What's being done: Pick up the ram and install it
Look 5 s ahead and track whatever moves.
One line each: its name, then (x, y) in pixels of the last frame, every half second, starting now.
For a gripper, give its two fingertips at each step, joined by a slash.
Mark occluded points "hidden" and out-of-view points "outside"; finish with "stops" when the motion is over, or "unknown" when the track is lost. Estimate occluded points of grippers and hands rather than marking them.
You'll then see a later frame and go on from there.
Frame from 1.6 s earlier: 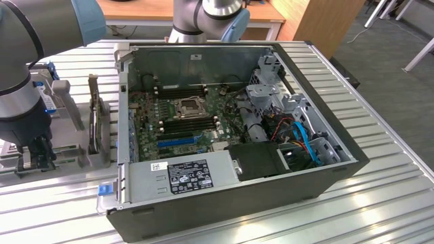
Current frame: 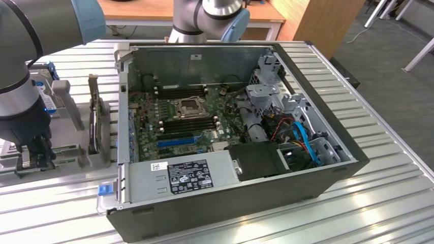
black robot gripper: (42, 168)/(46, 159) (43, 168)/(46, 160) (44, 167)/(46, 162) (44, 167)/(45, 163) (44, 166)/(45, 163) (44, 166)/(45, 163) (44, 166)/(45, 163) (43, 165)/(45, 163) (41, 164)/(42, 161) (38, 162)/(40, 159) (36, 161)/(37, 158)

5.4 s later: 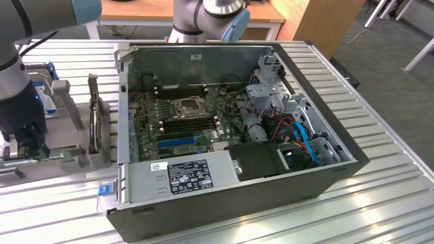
green RAM stick: (32, 161) (28, 158) (26, 155) (23, 152) (21, 149) (19, 147) (16, 144) (13, 140) (10, 136) (8, 133) (5, 129)
black robot gripper: (34, 159)/(35, 157) (30, 156)/(31, 153) (27, 152)/(29, 150) (25, 149)/(26, 146) (24, 147)/(25, 144) (23, 144)/(24, 141) (22, 141)/(23, 138) (20, 137)/(21, 134) (18, 134)/(20, 131) (15, 130)/(16, 127) (12, 126)/(13, 123)

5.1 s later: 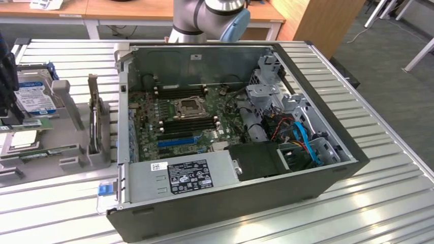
green RAM stick: (5, 128) (2, 123) (0, 119) (0, 115) (0, 110) (0, 105) (0, 101) (0, 98) stops
black robot gripper: (11, 125)/(12, 122) (7, 120)/(9, 117) (5, 115)/(6, 113) (2, 111)/(3, 108) (0, 106)/(1, 104) (0, 102)/(1, 99) outside outside outside outside outside

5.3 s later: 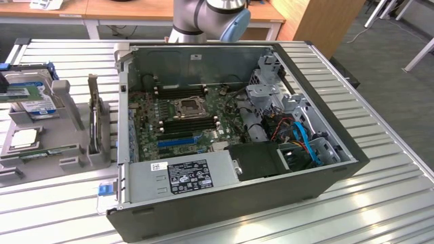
green RAM stick: (0, 96) (0, 95) (4, 95) (10, 94) (21, 94) (33, 93) (45, 92) (56, 91) (65, 91) (74, 90) (83, 90)
black robot gripper: (0, 92)/(1, 89) (6, 92)/(7, 89) (13, 92)/(15, 89) (21, 91)/(22, 89) (34, 91)/(35, 88) (47, 90)/(48, 87) (60, 89)/(61, 87) (73, 89)/(74, 86) (82, 88)/(82, 86) (90, 88)/(91, 85) (99, 87)/(99, 84)

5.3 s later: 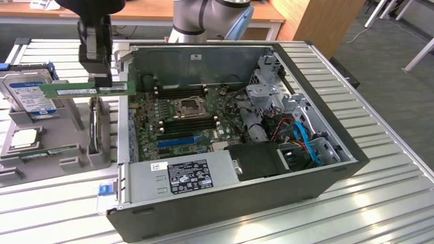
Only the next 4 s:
green RAM stick: (88, 89) (96, 89) (104, 89) (112, 88) (119, 88) (126, 87) (132, 87) (140, 87) (147, 86)
black robot gripper: (104, 87)/(104, 84) (112, 86)/(112, 84) (120, 86)/(120, 83) (127, 86)/(128, 83) (134, 85)/(134, 83) (141, 85)/(142, 82) (148, 85)/(149, 82) (156, 84)/(156, 82) (163, 84)/(163, 81)

